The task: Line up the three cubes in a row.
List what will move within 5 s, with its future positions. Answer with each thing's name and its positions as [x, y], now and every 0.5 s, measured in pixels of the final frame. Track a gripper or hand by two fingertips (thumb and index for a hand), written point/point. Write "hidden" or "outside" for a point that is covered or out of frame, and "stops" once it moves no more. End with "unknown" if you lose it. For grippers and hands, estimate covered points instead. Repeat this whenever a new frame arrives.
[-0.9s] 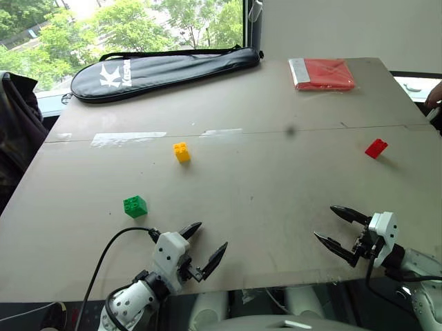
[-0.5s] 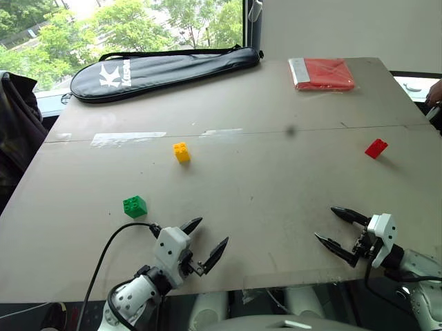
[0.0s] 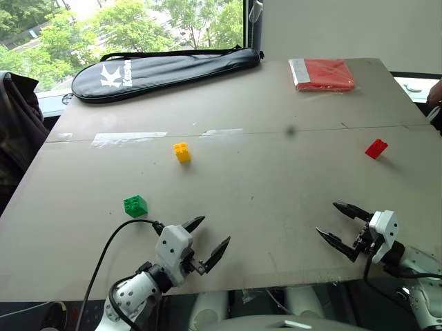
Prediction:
red toy brick: [376, 148] [372, 147] [365, 145] [362, 144] [341, 153] [294, 190] [290, 191] [290, 192] [294, 192] stops
green toy brick: [135, 206] [134, 206] hidden hidden hidden [124, 214] [126, 214] [126, 214] [131, 209] [130, 209] [157, 206]
yellow toy brick: [182, 152] [180, 153] [173, 156] [171, 157] [169, 158] [170, 156] [171, 156] [171, 156] [177, 154] stops
left gripper: [205, 217]/[231, 236] [236, 179]/[254, 210] [250, 167]/[263, 203] [255, 164]/[265, 200] [245, 180]/[257, 215] [235, 197]/[247, 233] [230, 198]/[242, 235] [202, 195]/[224, 223] [114, 219]/[154, 217] [109, 215]/[143, 208] [149, 205]/[168, 205]
right gripper: [332, 203]/[316, 227] [396, 157]/[363, 155] [385, 145]/[354, 143] [375, 140]/[354, 140] [345, 149]/[331, 154] [286, 183]/[283, 198] [279, 184]/[283, 202] [284, 172]/[287, 200] [296, 168]/[300, 202] [293, 159]/[296, 195] [300, 165]/[301, 200]
human hand: [438, 104]/[429, 105] [433, 103]/[423, 104] [425, 95]/[415, 97] [422, 93]/[412, 95] [421, 93]/[412, 95] [422, 95]/[412, 97] [424, 95]/[413, 97] [425, 95]/[414, 97] [431, 98]/[420, 100] stops

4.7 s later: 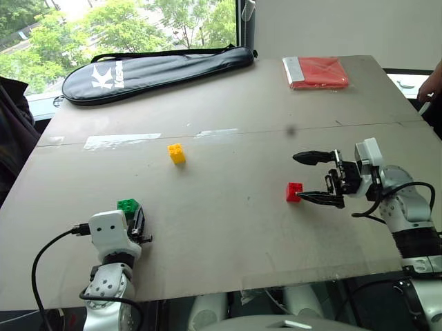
green toy brick: [128, 210] [177, 204] [225, 199] [264, 193] stops
yellow toy brick: [176, 154] [177, 153] [179, 153] [180, 152] [178, 153] [178, 153] [179, 152] [180, 151] [205, 160] [239, 185] [243, 190]
left gripper: [117, 210]/[140, 205] [170, 202]/[186, 205] [222, 194]/[232, 205] [265, 186]/[270, 203] [253, 174]/[260, 198] [228, 157]/[245, 181] [204, 153]/[222, 167] [180, 150]/[199, 153] [198, 157]/[213, 162] [239, 179]/[245, 194] [244, 182]/[249, 201]
right gripper: [292, 157]/[295, 193] [305, 170]/[305, 205] [317, 183]/[316, 217] [328, 194]/[325, 227] [325, 182]/[321, 215] [320, 161]/[314, 194] [317, 157]/[310, 190] [313, 153]/[305, 186] [314, 161]/[308, 194] [318, 179]/[315, 212] [319, 182]/[316, 215]
human hand: [430, 99]/[420, 101] [433, 101]/[423, 102] [435, 103]/[425, 104] [438, 105]/[428, 107] [436, 104]/[426, 106] [435, 103]/[425, 105] [435, 104]/[425, 106] [436, 105]/[425, 107] [436, 106]/[426, 108] [436, 107]/[426, 109] [432, 105]/[422, 107]

